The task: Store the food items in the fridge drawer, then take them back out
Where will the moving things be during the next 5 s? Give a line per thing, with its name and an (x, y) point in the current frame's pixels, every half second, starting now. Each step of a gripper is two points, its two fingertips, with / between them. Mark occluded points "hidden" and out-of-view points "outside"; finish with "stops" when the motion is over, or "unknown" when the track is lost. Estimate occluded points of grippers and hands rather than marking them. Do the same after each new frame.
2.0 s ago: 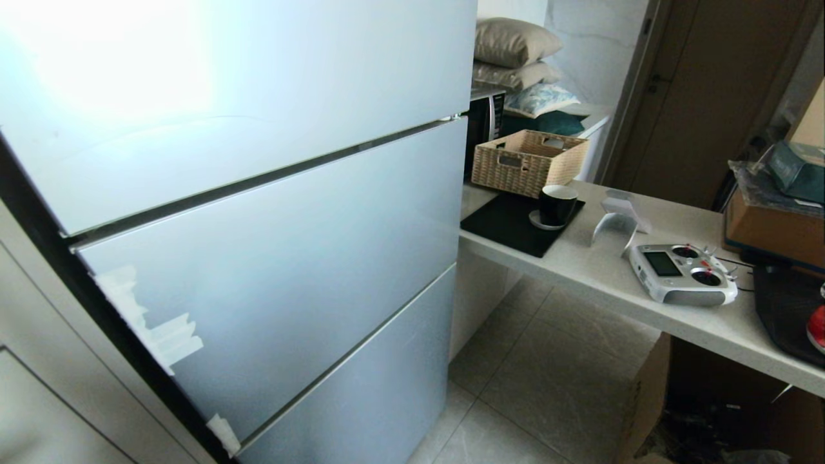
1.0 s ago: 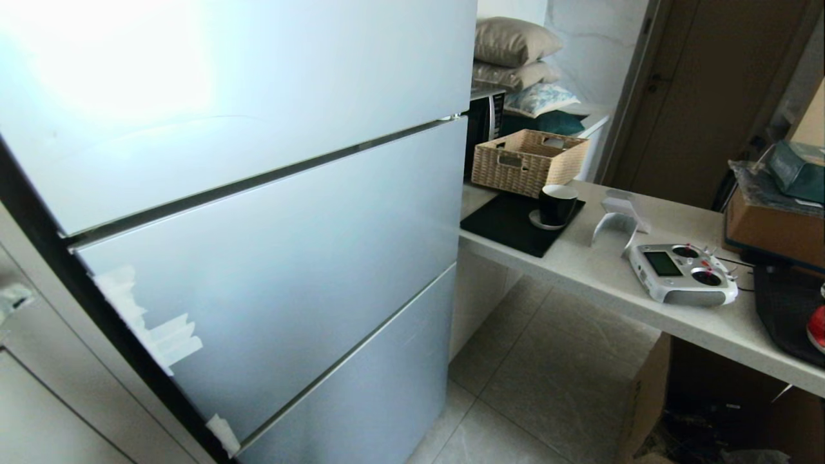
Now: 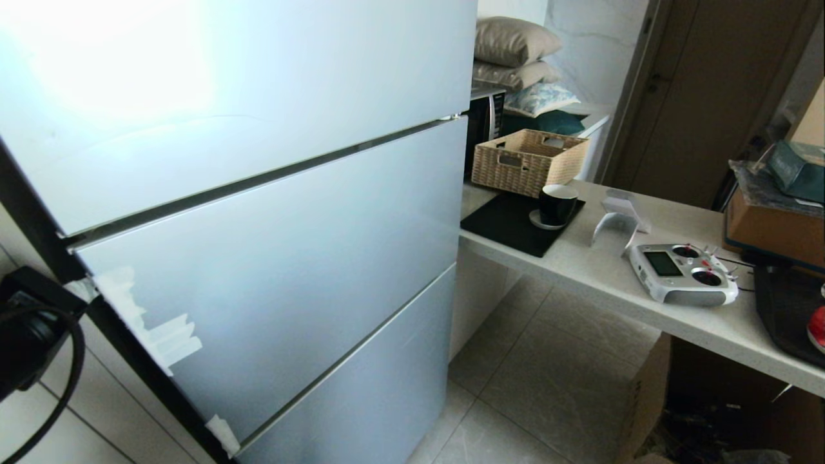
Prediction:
silver fridge door: (313, 258) (313, 258) (319, 265) (326, 274) (333, 284) (499, 314) (586, 278) (624, 247) (626, 237) (635, 245) (654, 254)
clear plastic fridge drawer: hidden hidden hidden hidden hidden (316, 280) (316, 280) (316, 280) (316, 280) (323, 278) (345, 274)
robot's left gripper: (89, 275)/(91, 273) (123, 287)/(125, 285) (141, 298)/(142, 296) (167, 307)/(169, 305) (201, 346)/(202, 345) outside (27, 427)/(29, 428) outside outside outside outside

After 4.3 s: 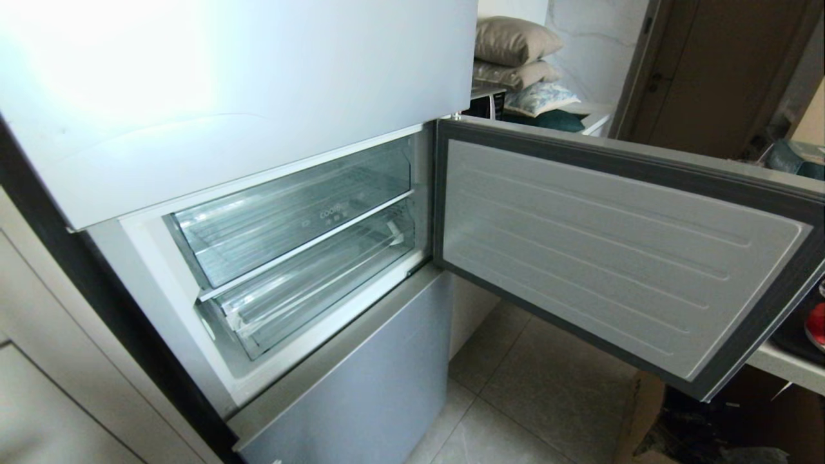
silver fridge door: (629, 242) (648, 251) (666, 260) (687, 269) (747, 283) hidden hidden hidden hidden hidden hidden
clear plastic fridge drawer: (316, 280) (337, 276) (359, 272) (386, 268) (500, 268) (594, 284) (682, 305) (693, 308) stops
robot's right gripper: outside outside outside outside outside outside outside outside (701, 384)/(726, 377) (595, 323)/(633, 316) (578, 313)/(628, 305)

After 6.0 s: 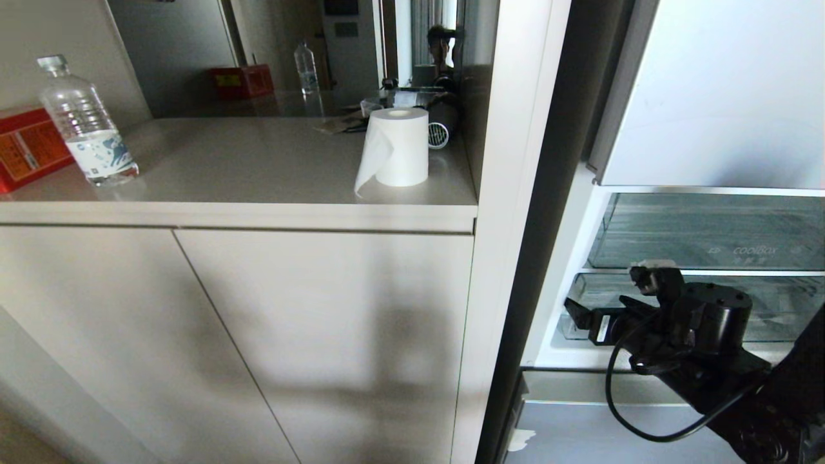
clear plastic fridge drawer: (693, 308) (693, 308) (694, 309) (697, 314) (702, 323) (705, 329) stops
robot's right gripper: (559, 300)/(614, 297) (561, 303)/(591, 301) (567, 302)/(568, 302) (579, 320)/(580, 320) (597, 351)/(599, 351) (601, 360)/(630, 357) (623, 370)/(677, 359) (717, 358)/(790, 344) (667, 344)/(749, 344) (642, 315)/(720, 322) (628, 302)/(701, 308)

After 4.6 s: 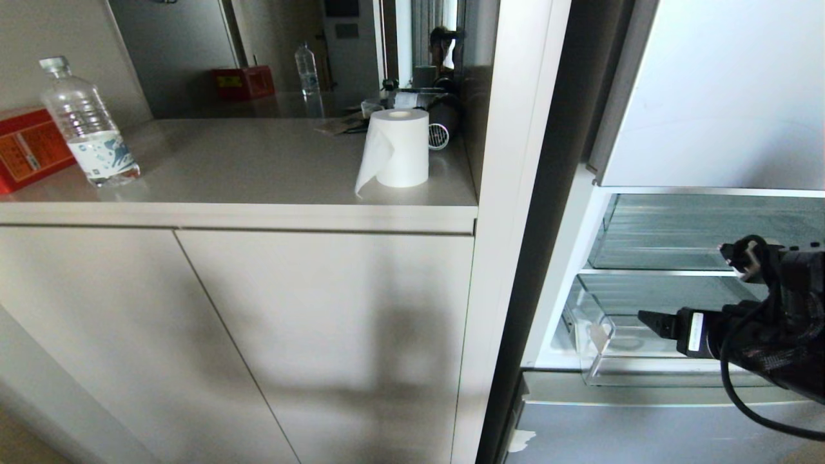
clear plastic fridge drawer: (705, 329) (705, 329) (709, 335) (716, 353) (724, 374) stops
robot's right gripper: (638, 310)/(715, 318) (628, 304)/(701, 309) (628, 306)/(701, 311) (668, 349)/(751, 352) (681, 340)/(767, 346) (694, 367)/(782, 374) (716, 366)/(807, 374) (783, 322)/outside outside outside outside

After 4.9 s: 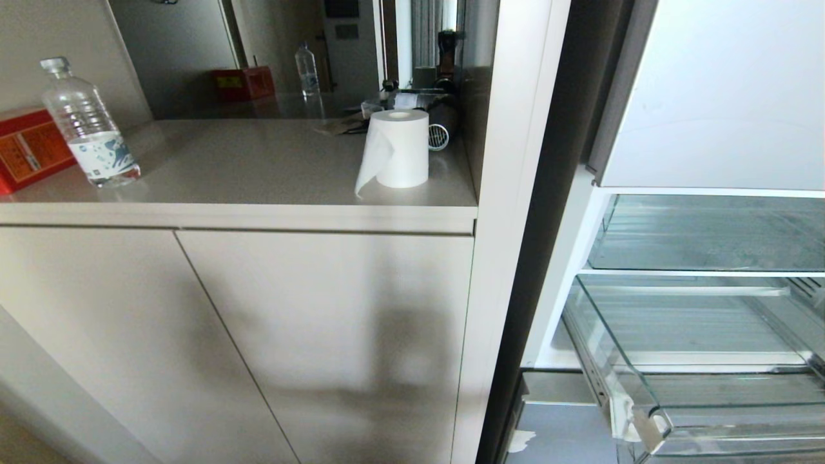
silver fridge door: hidden hidden (799, 286) (742, 266) (671, 253) (644, 245) (624, 238) stops
clear plastic fridge drawer: (724, 374) (711, 368) (643, 339) (526, 315) (415, 310) (377, 313) (349, 317) stops

